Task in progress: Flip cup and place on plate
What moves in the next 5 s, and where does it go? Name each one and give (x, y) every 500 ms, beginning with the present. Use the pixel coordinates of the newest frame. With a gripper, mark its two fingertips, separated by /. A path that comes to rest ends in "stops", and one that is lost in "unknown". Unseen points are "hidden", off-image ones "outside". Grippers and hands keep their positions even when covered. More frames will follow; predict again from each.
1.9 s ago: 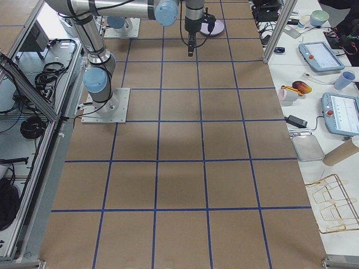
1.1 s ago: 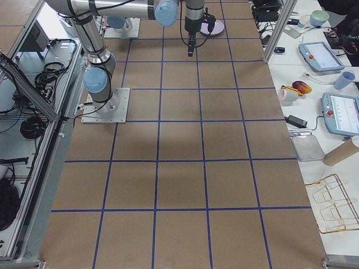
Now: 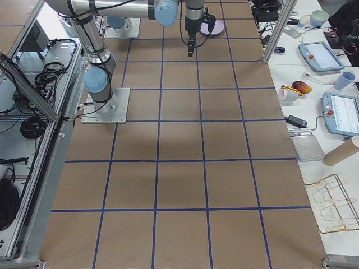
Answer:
robot's left gripper: outside outside outside outside outside outside outside outside outside outside (158, 3)/outside

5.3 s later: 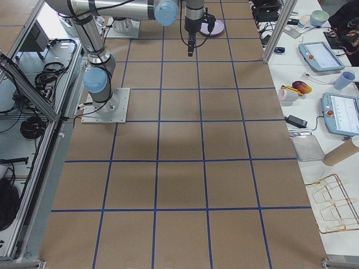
teal cup: hidden hidden hidden hidden hidden hidden hidden hidden (210, 12) (211, 17) (211, 20)
robot's left gripper: (157, 4)/(159, 1) (157, 3)/(158, 2) outside outside outside outside outside (199, 7)/(199, 7) (201, 13)/(201, 13) (202, 18)/(202, 18) (201, 17)/(203, 20)

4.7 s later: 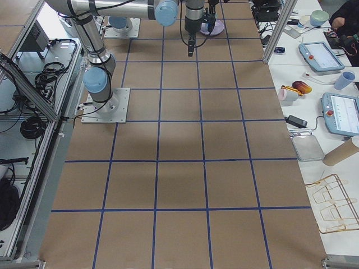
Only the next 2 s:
robot's left gripper: (202, 18)/(202, 19) (202, 14)/(203, 18) (199, 0)/(201, 7) outside outside

